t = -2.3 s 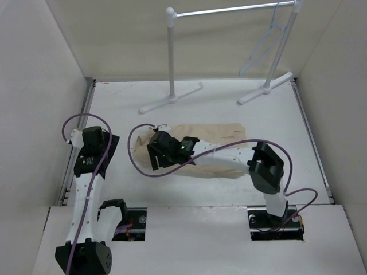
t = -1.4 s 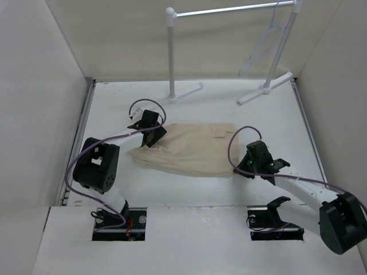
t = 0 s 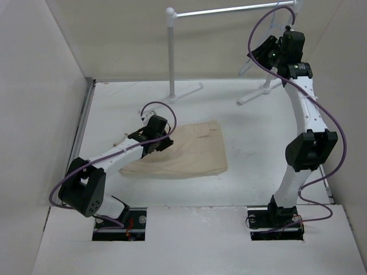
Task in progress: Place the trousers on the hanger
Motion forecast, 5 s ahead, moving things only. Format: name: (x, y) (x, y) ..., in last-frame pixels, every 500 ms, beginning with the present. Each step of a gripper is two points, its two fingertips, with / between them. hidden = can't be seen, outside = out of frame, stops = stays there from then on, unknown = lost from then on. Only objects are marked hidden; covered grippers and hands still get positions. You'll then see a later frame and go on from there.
beige trousers: (177, 152) (177, 152) (177, 152) (177, 152) (177, 152) (177, 152) (177, 152) (178, 151) (185, 150) (192, 149) (194, 146)
light blue hanger: (264, 45) (264, 44) (256, 72) (237, 120) (232, 132) (225, 144) (224, 150) (221, 150) (203, 150) (184, 150) (185, 142)
robot's left gripper: (170, 144)/(172, 143) (173, 135)/(180, 131) (191, 95)/(200, 91) (234, 117)/(243, 117) (240, 125)/(242, 125) (222, 136)/(224, 136) (219, 142)/(220, 142) (218, 147)/(219, 146) (193, 144)/(194, 143) (176, 145)/(177, 144) (176, 139)/(177, 139)
robot's right gripper: (249, 54)/(253, 58) (250, 47)/(250, 47) (242, 88)/(242, 88) (231, 139)/(232, 139) (232, 145)/(234, 145) (237, 145)/(237, 145) (221, 143)/(227, 146) (221, 147)/(221, 147) (236, 133)/(236, 133) (236, 140)/(236, 140) (237, 143)/(237, 143)

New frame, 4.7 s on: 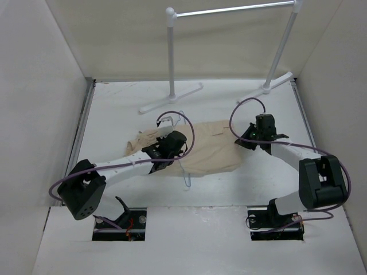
beige trousers: (192, 149) (195, 145) (194, 141) (193, 138) (193, 134) (227, 90) (244, 79) (244, 82) (249, 77) stops
light blue hanger: (182, 150) (187, 137) (193, 125) (198, 115) (203, 105) (234, 53) (253, 42) (253, 47) (258, 47) stops
robot's left gripper: (175, 145)/(176, 144) (185, 128)/(187, 127) (200, 95)/(201, 95) (208, 97)/(209, 97) (190, 84)/(206, 79) (138, 106)/(155, 93) (126, 147)/(140, 132) (129, 149)/(143, 133) (131, 145)/(145, 130) (158, 132)/(175, 121) (171, 144)/(190, 136)
robot's right gripper: (236, 142)/(236, 142) (236, 142)/(237, 143) (232, 114)/(240, 116) (190, 124)/(193, 123) (194, 118)/(194, 118) (221, 59)/(221, 59) (242, 42)/(242, 42) (240, 50)/(241, 51) (242, 44)/(253, 53) (259, 82)/(271, 91) (256, 141)/(269, 153)

